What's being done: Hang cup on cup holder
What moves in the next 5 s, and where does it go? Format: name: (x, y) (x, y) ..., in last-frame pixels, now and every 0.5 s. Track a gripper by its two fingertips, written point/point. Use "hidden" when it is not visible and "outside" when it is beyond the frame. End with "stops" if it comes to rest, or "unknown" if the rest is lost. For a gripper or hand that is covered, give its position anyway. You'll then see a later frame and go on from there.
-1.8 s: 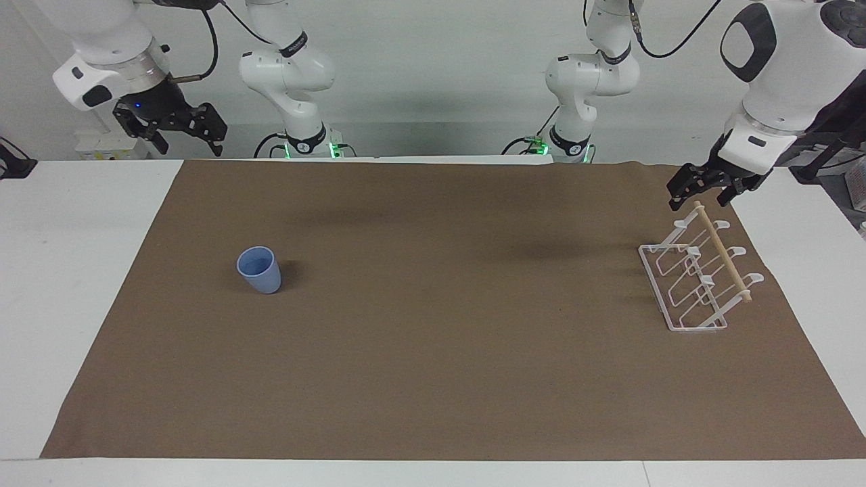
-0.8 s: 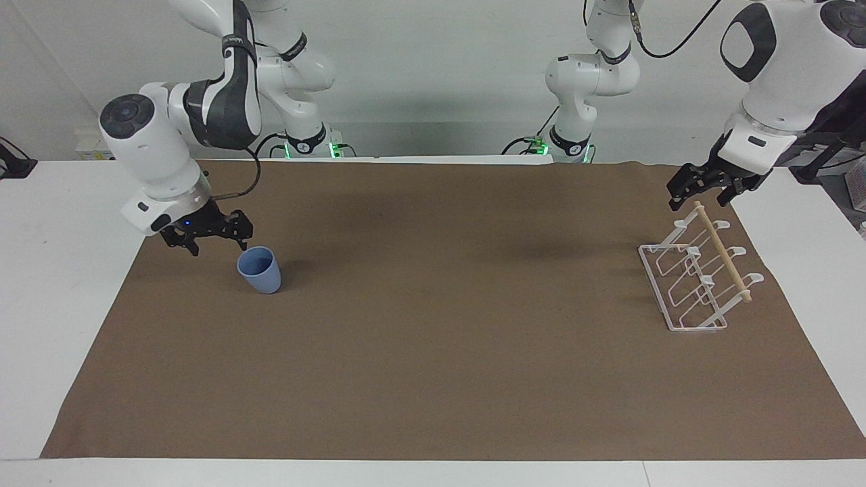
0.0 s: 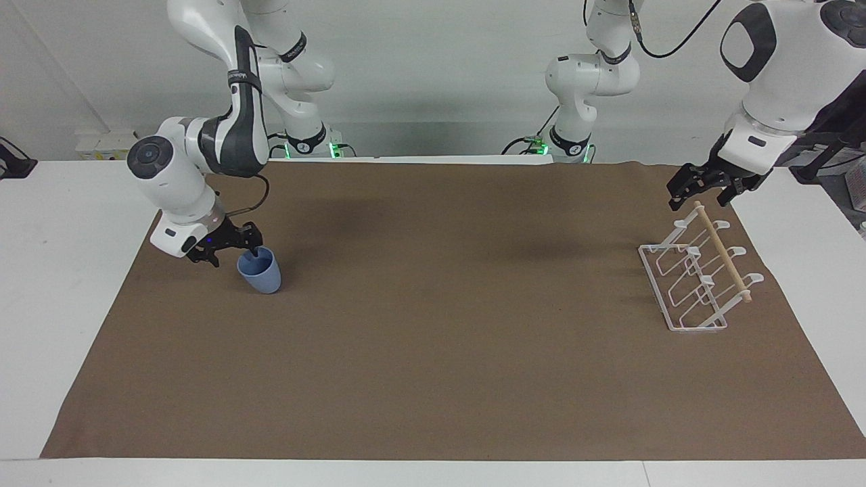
blue cup: (260, 269) (260, 269) (277, 258) (370, 234) (470, 207) (508, 196) (520, 194) stops
robot's left gripper: (677, 205)/(722, 200) (677, 205)/(722, 200) (677, 205)/(722, 200) (677, 205)/(722, 200) (677, 205)/(722, 200) (675, 201)/(719, 195) (623, 215)/(648, 198) (578, 225)/(581, 196) (541, 219)/(543, 188) (534, 219)/(532, 187) (524, 220)/(521, 193)
robot's right gripper: (219, 264)/(255, 255) (234, 273)/(250, 269) (251, 261)/(253, 261) (350, 243)/(351, 242) (457, 210)/(458, 209) (494, 197)/(495, 196) stops

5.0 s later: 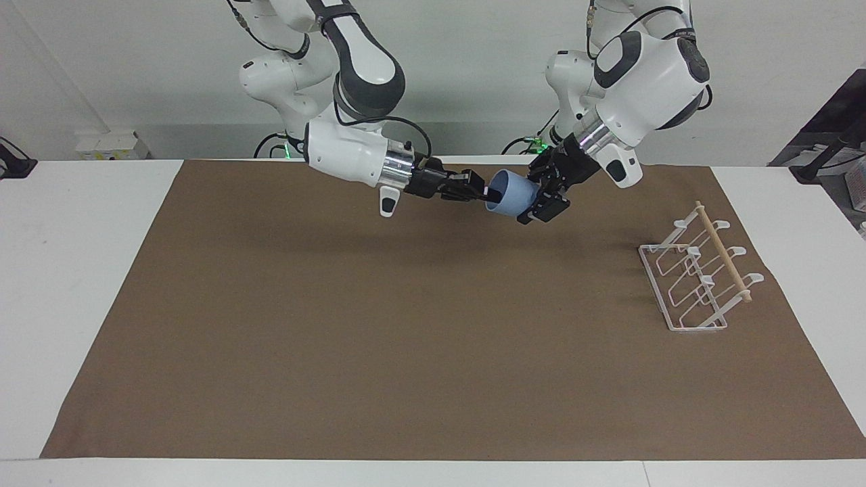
blue cup: (517, 195) (516, 195) (522, 198) (568, 212) (658, 234) (730, 253) (745, 269) (732, 276) (726, 278) (723, 283) (708, 288)
robot's left gripper: (524, 221)/(521, 192) (522, 220)/(520, 194) (522, 220)/(520, 194) (567, 235)/(563, 209) (675, 250)/(671, 223) (753, 274)/(759, 241) (753, 292)/(761, 259) (740, 295)/(748, 263) (731, 297)/(739, 266) (732, 300)/(740, 270) (723, 306)/(734, 268)
robot's right gripper: (498, 197)/(499, 197) (497, 198)/(498, 197) (488, 202)/(497, 199) (400, 222)/(428, 208) (295, 252)/(332, 246) (194, 198)/(241, 202) (158, 168)/(208, 171) stops

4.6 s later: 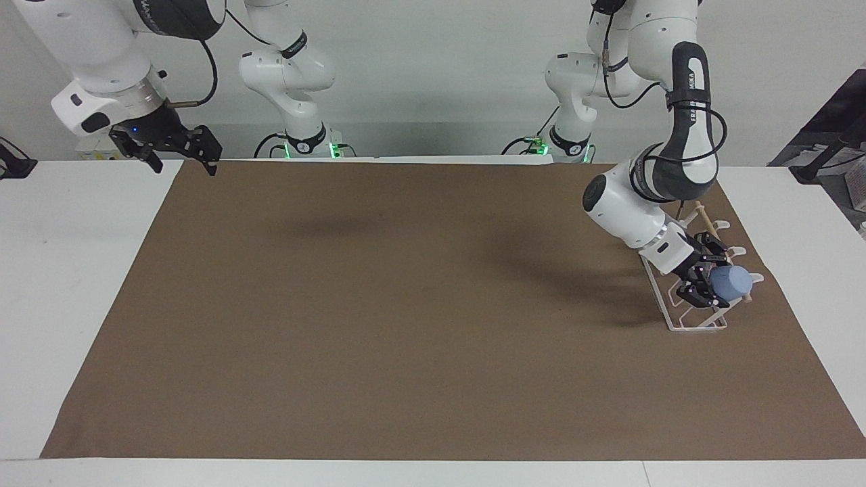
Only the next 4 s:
blue cup: (723, 284) (703, 290) (690, 294) stops
robot's left gripper: (729, 302)/(737, 272) (723, 306)/(734, 268) (721, 302)/(728, 264) (710, 290)/(718, 254) (677, 247)/(701, 217) (665, 220)/(707, 208) (673, 204)/(719, 199) (674, 196)/(719, 193) (675, 192)/(720, 188)

